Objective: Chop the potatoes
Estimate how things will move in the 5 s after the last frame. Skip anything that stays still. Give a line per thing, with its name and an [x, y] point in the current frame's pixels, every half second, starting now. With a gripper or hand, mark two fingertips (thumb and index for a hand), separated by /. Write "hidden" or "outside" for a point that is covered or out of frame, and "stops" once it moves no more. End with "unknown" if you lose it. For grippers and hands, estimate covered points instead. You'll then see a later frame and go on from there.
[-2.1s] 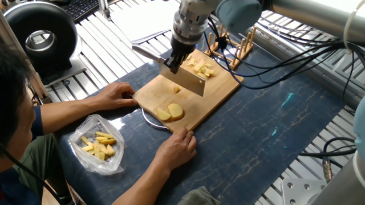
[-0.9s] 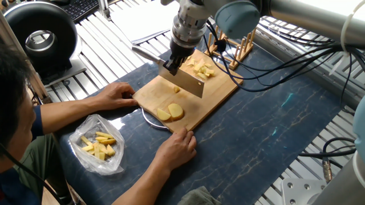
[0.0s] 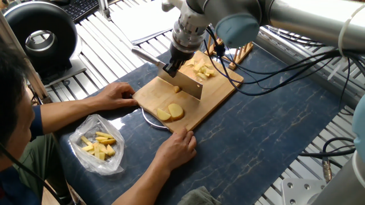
steel cleaver: [172, 76] [174, 73] [175, 70] [176, 69] [178, 66] [178, 63] [179, 60] [179, 59] [179, 59] [178, 60] [176, 62]
small potato piece: [177, 89] [179, 88] [180, 88] [180, 88] hidden hidden [171, 93] [175, 89] [175, 88] [176, 87] [176, 85]
hand on the left: [137, 102]/[135, 92] [135, 103]/[134, 93] [132, 103]/[134, 94] [171, 102]/[183, 89] [165, 99]/[168, 92] [166, 98]/[171, 91] [167, 97]/[173, 90] [173, 95]/[179, 89] [161, 91]/[170, 81] [140, 103]/[144, 88] [141, 102]/[144, 89]
gripper: [172, 75]/[173, 75] [174, 71]/[174, 71] [174, 71]/[174, 70] [175, 69]/[175, 69] [177, 66]/[177, 66] [177, 63]/[177, 63] [178, 60]/[178, 60] [178, 58]/[178, 58] [178, 59]/[178, 58] [177, 60]/[177, 60] [175, 63]/[175, 63]

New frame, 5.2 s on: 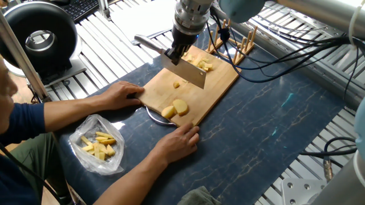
steel cleaver: [176, 63] [174, 64] [174, 65] [173, 67] stops
hand on the right: [178, 128]/[191, 123] [178, 128]/[191, 123] [178, 128]/[191, 123] [178, 128]/[191, 123] [178, 128]/[191, 123] [178, 128]/[191, 123] [176, 124]/[189, 119] [146, 105]/[159, 99] [33, 48]/[48, 38] outside outside

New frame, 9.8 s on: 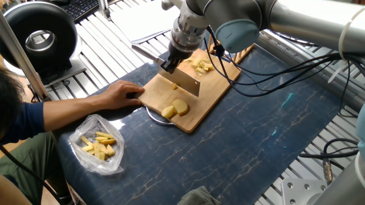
hand on the right: outside outside outside outside outside outside outside outside [174, 118]/[185, 113] [176, 130]/[186, 126] [176, 130]/[186, 126]

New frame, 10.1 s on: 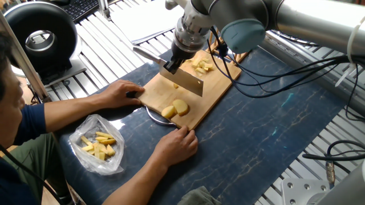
steel cleaver: [173, 72] [173, 73] [173, 74] [174, 73] [177, 72] [176, 72] [176, 73] [175, 74] [177, 70] [180, 66] [182, 62]
gripper: [172, 72]/[172, 72] [172, 73]/[173, 72] [172, 73]/[173, 73] [172, 74]/[173, 73] [176, 71]/[176, 71] [175, 71]/[175, 71] [174, 72]/[175, 72] [174, 73]/[174, 73] [174, 74]/[174, 74] [181, 71]/[181, 70] [181, 60]/[181, 60]

